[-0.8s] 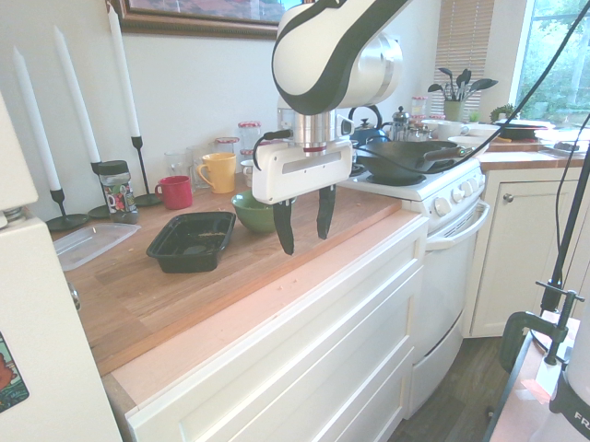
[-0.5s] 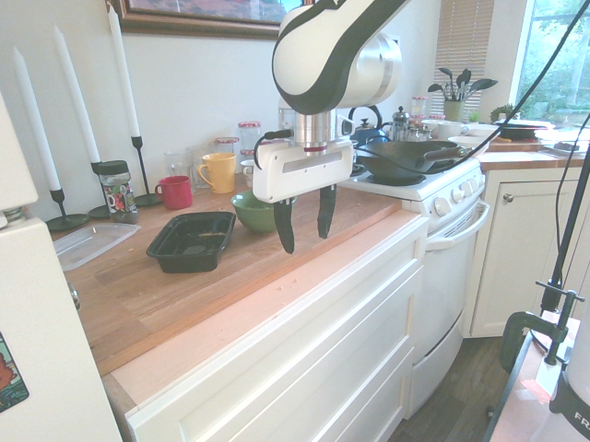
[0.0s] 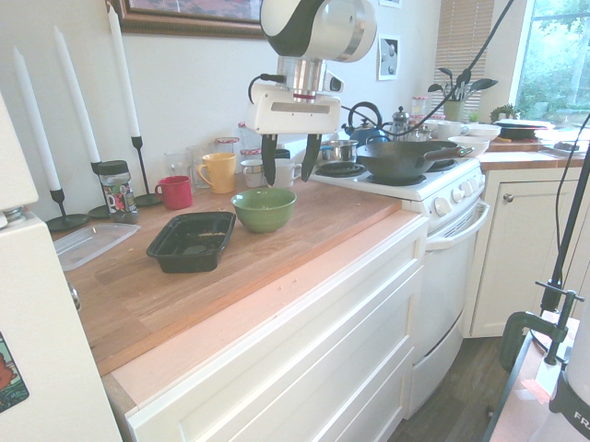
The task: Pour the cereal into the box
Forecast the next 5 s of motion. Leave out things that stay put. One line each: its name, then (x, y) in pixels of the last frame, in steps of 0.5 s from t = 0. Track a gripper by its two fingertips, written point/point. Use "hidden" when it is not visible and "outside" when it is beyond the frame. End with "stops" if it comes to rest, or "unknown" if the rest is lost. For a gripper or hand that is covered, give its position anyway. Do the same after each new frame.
green bowl: (264, 210) (264, 210) (264, 210) (267, 210) (267, 210) (268, 208) (264, 197) (237, 179) (215, 179) (202, 185) (191, 190)
brown cereal pieces: hidden hidden hidden hidden hidden hidden (264, 204) (239, 189) (218, 191) (207, 210) (197, 229)
gripper: (304, 175)/(272, 178) (312, 181)/(284, 186) (313, 203)/(286, 208) (310, 209)/(287, 213) (300, 214)/(288, 216) (294, 212)/(290, 213) (295, 190)/(294, 190) (273, 161)/(271, 161) (240, 161)/(239, 162) (217, 154)/(216, 156) (197, 157)/(197, 158)

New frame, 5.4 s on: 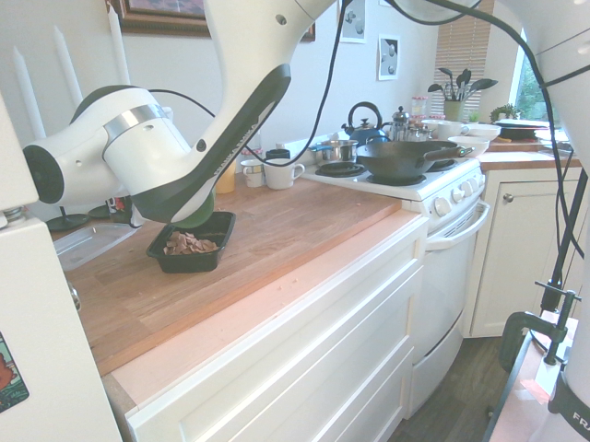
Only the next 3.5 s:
green bowl: (182, 194) (183, 194) (210, 168) (261, 163) (275, 175) (281, 194) stops
gripper: (186, 155)/(186, 157) (200, 156)/(199, 158) (240, 158)/(239, 158) (285, 165)/(284, 164) (297, 182)/(296, 182) (301, 199)/(300, 199) stops

